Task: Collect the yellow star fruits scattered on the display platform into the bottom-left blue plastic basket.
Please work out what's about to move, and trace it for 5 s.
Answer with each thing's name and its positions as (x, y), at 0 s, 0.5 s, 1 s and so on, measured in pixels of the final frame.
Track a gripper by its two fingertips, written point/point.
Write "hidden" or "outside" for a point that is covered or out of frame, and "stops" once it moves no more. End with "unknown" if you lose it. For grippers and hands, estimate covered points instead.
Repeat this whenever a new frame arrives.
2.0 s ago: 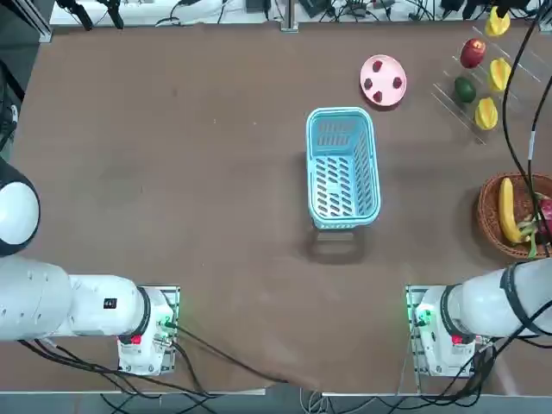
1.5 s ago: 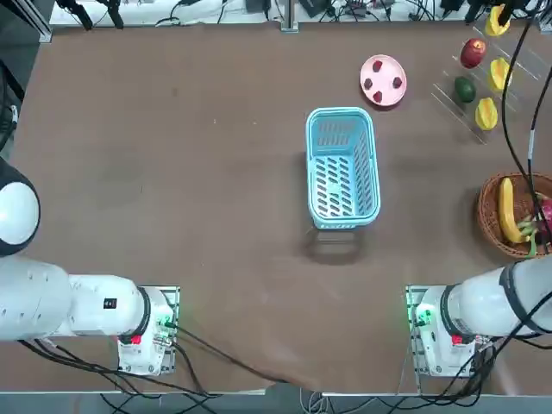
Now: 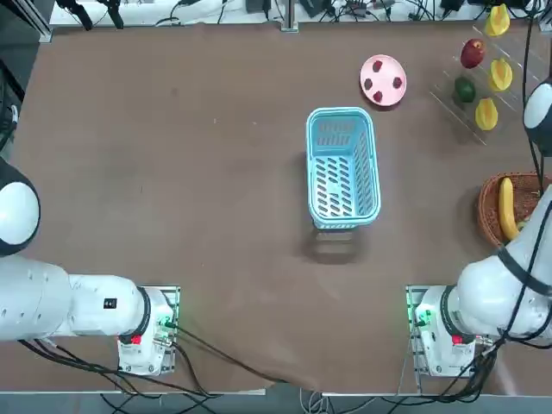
yellow star fruit: (497, 22) (497, 22) (497, 22) (497, 22) (497, 22) (497, 22) (496, 21) (496, 25) (492, 25) (465, 26) (419, 68)
right gripper: (486, 5)/(520, 9) (487, 5)/(522, 9) (500, 9)/(527, 15) (496, 9)/(524, 14) (493, 11)/(518, 16) (490, 13)/(512, 18) (492, 14)/(508, 19) (496, 18)/(507, 22) (492, 18)/(504, 21) (463, 16)/(476, 20) (416, 57)/(428, 61)

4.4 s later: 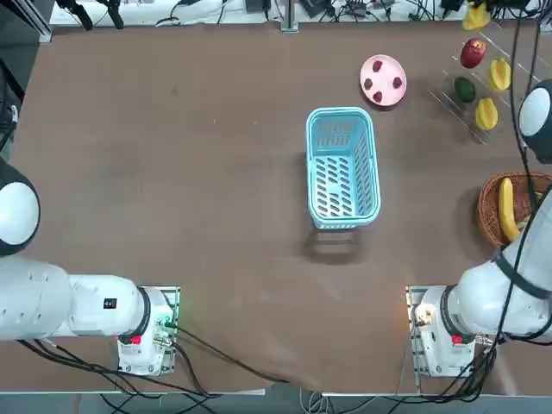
yellow star fruit: (477, 16) (431, 58) (384, 104) (348, 152) (335, 176) (331, 180) stops
right gripper: (475, 6)/(488, 10) (428, 47)/(440, 51) (380, 93)/(391, 97) (351, 126)/(365, 133) (359, 117)/(380, 127) (385, 84)/(411, 95) (435, 70)/(462, 79) (486, 57)/(514, 63) (493, 60)/(520, 64) (498, 60)/(524, 64) (491, 64)/(516, 70)

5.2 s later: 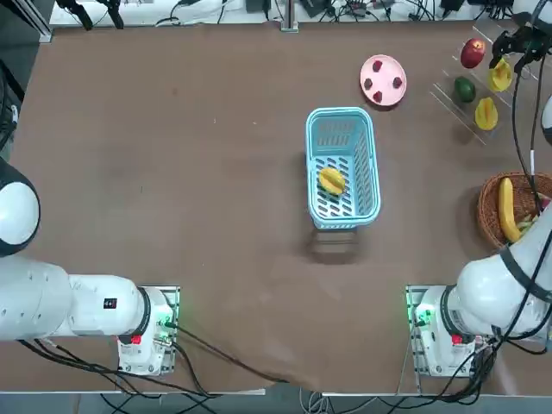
yellow star fruit: (499, 74) (499, 75) (492, 72) (500, 72) (468, 66) (411, 87) (369, 124) (353, 144) (346, 157) (341, 166) (341, 166)
right gripper: (492, 67)/(517, 72) (493, 71)/(510, 74) (492, 67)/(502, 70) (499, 66)/(511, 67) (466, 54)/(479, 57) (410, 77)/(420, 80) (367, 115)/(377, 120) (374, 109)/(389, 116) (398, 87)/(420, 97) (428, 70)/(455, 81) (475, 68)/(502, 75)

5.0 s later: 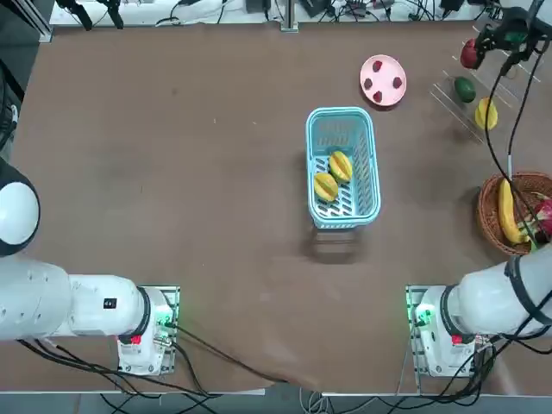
yellow star fruit: (486, 114) (486, 114) (486, 114) (486, 114) (486, 114) (486, 114) (486, 115) (488, 116) (492, 116) (482, 107) (456, 91)
right gripper: (475, 68)/(502, 75) (481, 81)/(507, 87) (485, 88)/(510, 94) (483, 96)/(508, 103) (482, 101)/(506, 109) (487, 106)/(511, 115) (485, 111)/(507, 119) (488, 112)/(502, 117) (491, 110)/(502, 114) (481, 98)/(492, 102) (456, 78)/(467, 82)

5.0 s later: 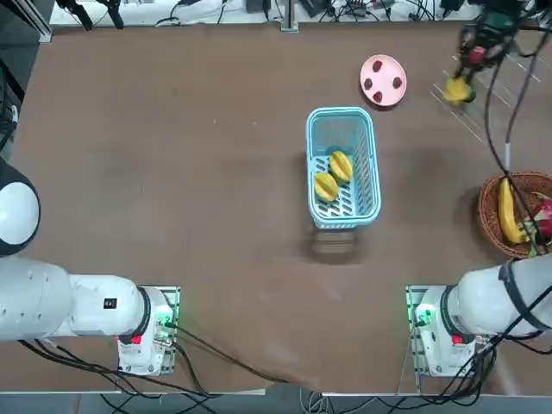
yellow star fruit: (456, 91) (378, 103) (351, 135) (343, 171) (335, 207) stops
right gripper: (456, 78)/(467, 82) (378, 89)/(387, 93) (348, 124)/(358, 129) (365, 103)/(383, 111) (382, 83)/(409, 93) (413, 61)/(442, 66) (444, 40)/(476, 39) (475, 18)/(509, 12) (469, 16)/(502, 13) stops

